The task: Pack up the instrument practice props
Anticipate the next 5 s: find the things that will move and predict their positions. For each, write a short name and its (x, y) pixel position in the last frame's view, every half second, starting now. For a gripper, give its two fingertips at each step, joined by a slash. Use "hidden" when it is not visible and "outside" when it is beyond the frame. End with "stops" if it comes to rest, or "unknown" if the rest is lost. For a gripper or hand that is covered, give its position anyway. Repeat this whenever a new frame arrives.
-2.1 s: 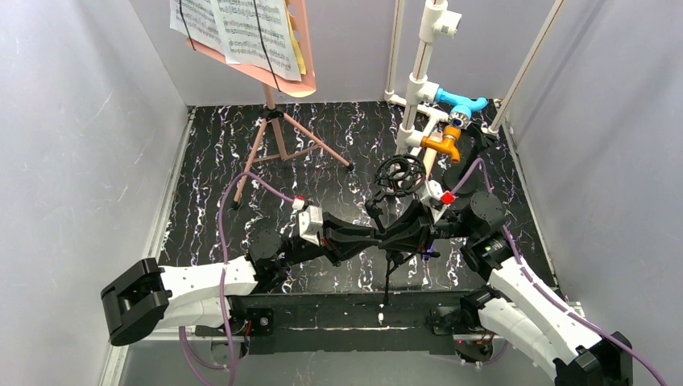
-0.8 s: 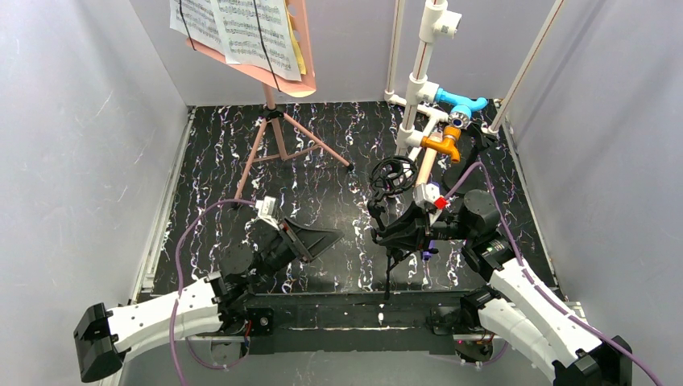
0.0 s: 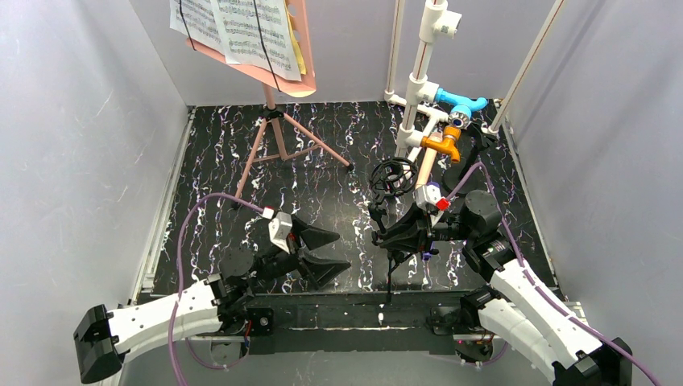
black microphone tripod with shock mount: (393, 220) (393, 220) (393, 220) (393, 221) (393, 221) (393, 221) (393, 221) (393, 224) (377, 240) stops
robot's left gripper: (340, 235)/(350, 262) (344, 232)/(355, 264) (346, 229)/(357, 264) (352, 225)/(363, 261) (358, 222)/(369, 256) (375, 229)/(380, 246) (378, 235)/(379, 238) (379, 230)/(381, 227) (336, 235)/(343, 244) (336, 242)/(346, 260) (341, 247)/(352, 269)

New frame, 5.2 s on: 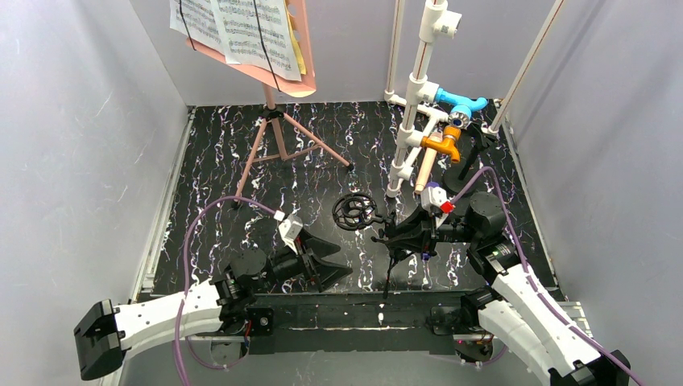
black microphone tripod with shock mount: (379, 234) (379, 234) (380, 235) (380, 234) (383, 235) (388, 233) (403, 227) (428, 221) (458, 214) (488, 207) (500, 196)
robot's left gripper: (341, 247)/(352, 269) (344, 250)/(357, 275) (345, 254)/(358, 279) (354, 259)/(366, 287) (357, 262)/(367, 291) (355, 257)/(367, 286) (349, 254)/(362, 284) (346, 254)/(359, 284) stops
robot's right gripper: (386, 241)/(386, 234) (385, 242)/(385, 235) (385, 242)/(385, 235) (385, 240)/(385, 234) (387, 243)/(387, 237) (392, 240)/(393, 234) (404, 231)/(407, 226) (431, 218)/(436, 215) (459, 208)/(466, 208) (491, 198)/(499, 200) (493, 188)/(501, 189)

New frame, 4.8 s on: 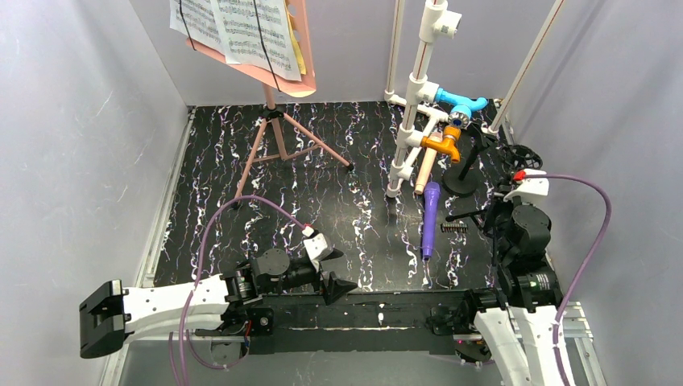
black microphone tripod with shock mount: (504, 202) (494, 189) (491, 186) (493, 184) (497, 179) (496, 183) (496, 185) (495, 187) (492, 188) stops
robot's right gripper: (495, 193)/(503, 194) (492, 188)/(499, 188) (499, 184)/(506, 185) (500, 182)/(507, 183) (510, 178)/(517, 179) (505, 175)/(512, 176) (507, 177)/(514, 178) (506, 179)/(513, 180) (503, 180)/(510, 180) (499, 186)/(505, 186) (492, 188)/(509, 189)

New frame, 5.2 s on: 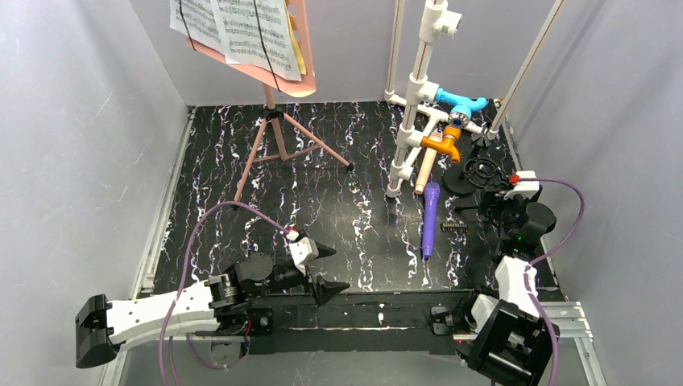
robot's left gripper: (338, 251)/(350, 283) (337, 250)/(349, 282) (335, 251)/(347, 283) (330, 246)/(344, 278) (316, 244)/(332, 274) (301, 235)/(322, 264) (275, 196)/(307, 216) (267, 144)/(303, 155) (267, 167)/(300, 178) (263, 151)/(291, 162) (264, 138)/(291, 148)
robot's right gripper: (483, 191)/(514, 190) (489, 191)/(523, 190) (487, 199)/(522, 199) (467, 209)/(497, 198) (445, 236)/(461, 211) (416, 255)/(418, 224) (415, 269)/(410, 235) (412, 262)/(403, 227) (408, 258)/(401, 224) (407, 259)/(404, 225) (406, 262)/(405, 228)

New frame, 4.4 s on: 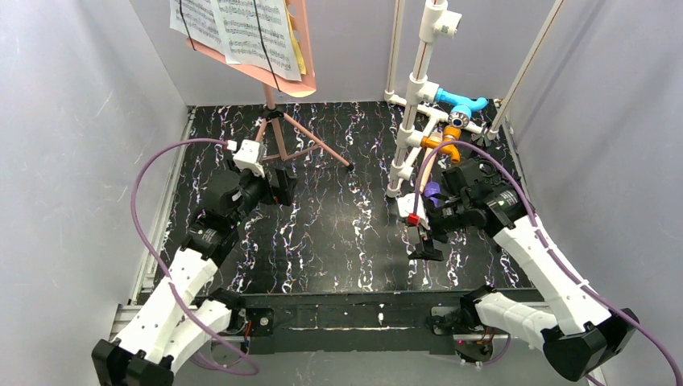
pink music stand with sheet music: (264, 77) (264, 77) (264, 77) (264, 77) (262, 77) (261, 80) (260, 92) (267, 109) (287, 119) (299, 125) (298, 115)
robot's left gripper: (267, 168)/(297, 178) (264, 146)/(291, 157) (260, 117)/(288, 128) (264, 97)/(287, 104) (272, 84)/(282, 87) (276, 88)/(280, 90) (275, 111)/(279, 113) (294, 137)/(299, 139) (307, 151)/(312, 153) (311, 153)/(316, 155) (316, 139)/(321, 141)

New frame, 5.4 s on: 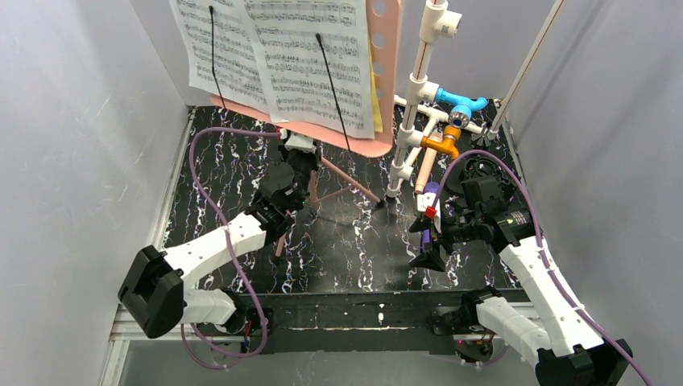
robot's left gripper: (306, 129)/(311, 130) (301, 120)/(305, 121) (274, 125)/(301, 126) (265, 137)/(302, 140) (264, 163)/(298, 170) (255, 193)/(286, 200) (253, 198)/(280, 209) (258, 189)/(281, 203) (267, 183)/(290, 198) (267, 181)/(290, 198) (268, 176)/(292, 194)
robot's right gripper: (409, 264)/(409, 232) (409, 263)/(409, 231) (409, 264)/(410, 232) (410, 263)/(410, 230) (410, 262)/(411, 229) (412, 260)/(413, 227) (415, 260)/(417, 227) (416, 252)/(418, 217) (418, 238)/(421, 198) (414, 227)/(416, 187) (410, 205)/(413, 162)

